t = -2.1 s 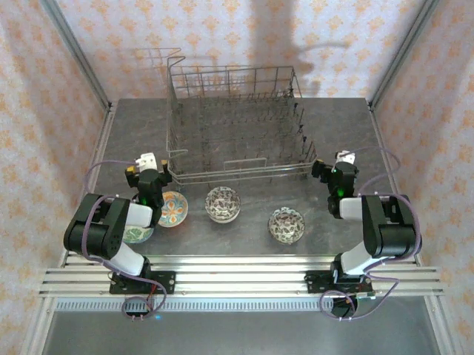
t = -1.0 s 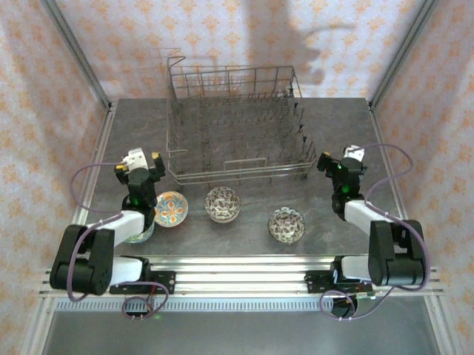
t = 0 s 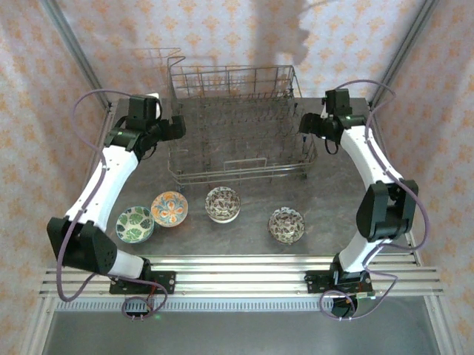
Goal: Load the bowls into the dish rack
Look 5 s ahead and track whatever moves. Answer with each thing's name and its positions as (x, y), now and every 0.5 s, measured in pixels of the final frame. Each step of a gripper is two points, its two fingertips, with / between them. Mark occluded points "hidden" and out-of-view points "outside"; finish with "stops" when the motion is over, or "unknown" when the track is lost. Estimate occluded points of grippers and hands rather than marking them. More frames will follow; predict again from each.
wire dish rack: (238, 124) (238, 124) (241, 125) (250, 125) stops
robot's left gripper: (149, 128)/(178, 124) (160, 131)/(186, 128) (172, 125)/(197, 124) (182, 118)/(207, 119) (174, 116)/(202, 116) (170, 132)/(196, 134) (204, 157)/(222, 163) (239, 184)/(253, 191) (264, 206)/(275, 212) (270, 212)/(280, 217) (272, 214)/(277, 217)
robot's right gripper: (306, 126)/(326, 131) (310, 134)/(324, 138) (313, 137)/(321, 140) (322, 139)/(334, 144) (334, 133)/(355, 140) (327, 164)/(344, 170) (315, 164)/(330, 169) (311, 166)/(325, 169) (310, 166)/(324, 169) stops

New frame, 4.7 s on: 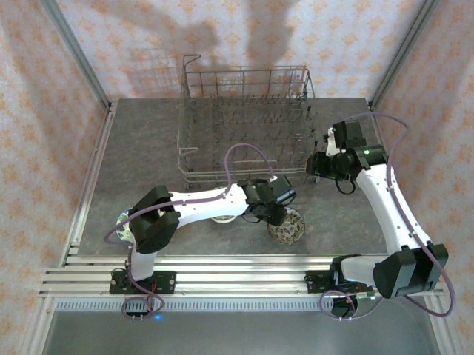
pink bowl with black floral interior: (286, 225) (287, 226) (288, 225) (291, 213) (294, 181) (292, 168) (293, 161) (295, 157) (295, 155) (297, 150) (298, 139)
robot's left gripper: (271, 213)/(279, 217) (273, 215)/(276, 216) (274, 216)/(275, 217) (275, 203)/(275, 203) (276, 170)/(276, 170) (274, 152)/(274, 152) (275, 150)/(275, 150) (278, 147)/(278, 147) (278, 147)/(278, 147) (274, 143)/(281, 145) (236, 122)/(256, 125)
robot's right gripper: (310, 169)/(323, 171) (312, 169)/(324, 171) (312, 169)/(325, 171) (313, 163)/(326, 165) (318, 146)/(330, 149) (312, 149)/(322, 151) (310, 154)/(320, 155) (311, 158)/(318, 159) (311, 157)/(313, 157) (314, 154)/(314, 154) (318, 139)/(318, 139)

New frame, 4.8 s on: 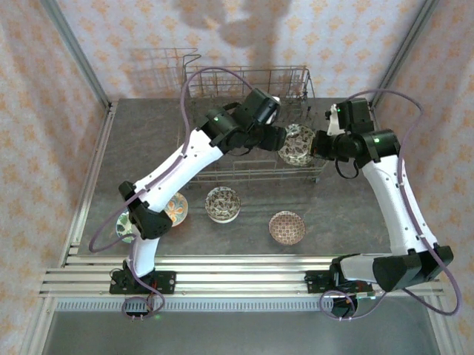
pink bowl with black floral interior: (298, 145) (298, 131) (298, 117) (303, 114) (308, 116) (310, 119) (310, 122) (306, 124) (303, 126) (300, 137) (300, 140)
robot's left gripper: (261, 133)/(278, 137) (170, 117)/(191, 114) (137, 147)/(155, 140) (151, 160)/(167, 154) (163, 162)/(177, 158) (165, 162)/(180, 157) (166, 160)/(180, 156) (166, 162)/(180, 158) (165, 161)/(180, 157) (163, 161)/(178, 157) (143, 167)/(158, 160)
robot's right gripper: (314, 148)/(314, 148) (318, 129)/(318, 129) (313, 116)/(313, 116) (317, 118)/(317, 118) (319, 116)/(319, 116) (318, 115)/(318, 115) (315, 118)/(315, 118) (309, 119)/(309, 119) (302, 124)/(306, 121) (293, 132)/(301, 127) (285, 133)/(304, 124)

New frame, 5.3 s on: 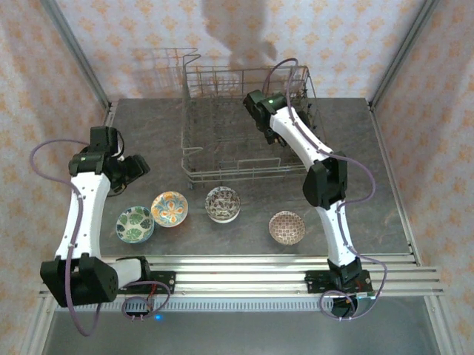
green leaf-patterned bowl: (135, 224) (135, 224) (135, 224) (135, 224) (133, 225) (131, 225) (129, 219) (125, 197) (129, 156) (162, 112) (180, 94)
robot's left gripper: (126, 181)/(143, 170) (128, 217)/(140, 203) (132, 219)/(141, 204) (136, 218)/(143, 206) (139, 214)/(143, 207) (140, 212)/(141, 210) (137, 205)/(137, 204) (126, 182)/(126, 182) (125, 135)/(125, 135) (157, 87)/(157, 86) (179, 80)/(179, 80)
robot's right gripper: (281, 136)/(305, 125) (284, 134)/(310, 126) (288, 139)/(313, 131) (286, 140)/(312, 131) (286, 140)/(311, 131) (285, 140)/(310, 132) (278, 138)/(304, 131) (272, 132)/(297, 126) (245, 115)/(266, 107) (204, 126)/(220, 114) (194, 113)/(207, 105)

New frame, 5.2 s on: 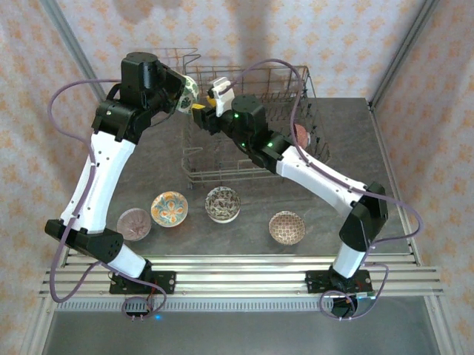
wire dish rack: (252, 124) (252, 124) (252, 124) (252, 124) (252, 124) (252, 124) (253, 124) (257, 125) (261, 125) stops
pink bowl with black floral interior: (299, 138) (299, 138) (299, 138) (299, 138) (299, 138) hidden hidden hidden hidden (311, 138) (312, 138)
green leaf-patterned bowl: (183, 93) (188, 93) (194, 96) (220, 95) (257, 95) (285, 99) (289, 105) (293, 110) (297, 115) (300, 120) (300, 124)
robot's left gripper: (180, 80)/(181, 80) (184, 79)/(184, 79) (190, 82)/(190, 80) (182, 91)/(192, 72) (143, 107)/(157, 92) (155, 148)/(170, 139) (162, 161)/(175, 156) (166, 164)/(179, 160) (177, 166)/(190, 162) (179, 167)/(192, 163) (180, 168)/(193, 165)
robot's right gripper: (195, 106)/(207, 99) (196, 101)/(204, 98) (207, 96)/(209, 96) (227, 93)/(227, 93) (279, 99)/(279, 99) (298, 107)/(298, 107) (300, 114)/(300, 114) (299, 113)/(300, 114) (301, 119)/(301, 119) (309, 124)/(310, 124) (306, 127)/(307, 128)

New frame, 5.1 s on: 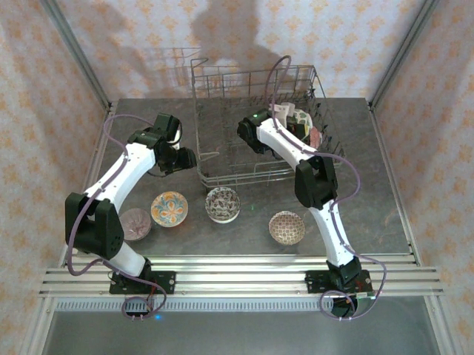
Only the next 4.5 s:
green leaf-patterned bowl: (300, 124) (301, 124) (300, 124) (300, 125) (302, 134) (302, 140) (302, 141) stops
robot's left gripper: (180, 169)/(193, 165) (181, 172)/(194, 169) (186, 184)/(197, 180) (186, 184)/(197, 180) (184, 178)/(196, 174) (177, 170)/(190, 166) (164, 170)/(180, 164) (152, 178)/(169, 170) (171, 189)/(185, 185) (191, 193)/(204, 192)
robot's right gripper: (306, 127)/(307, 127) (308, 125)/(308, 125) (312, 121)/(312, 121) (305, 125)/(306, 125) (305, 135)/(306, 135) (302, 138)/(312, 136) (302, 142)/(319, 136) (290, 144)/(313, 138) (285, 137)/(311, 132) (287, 145)/(313, 141)

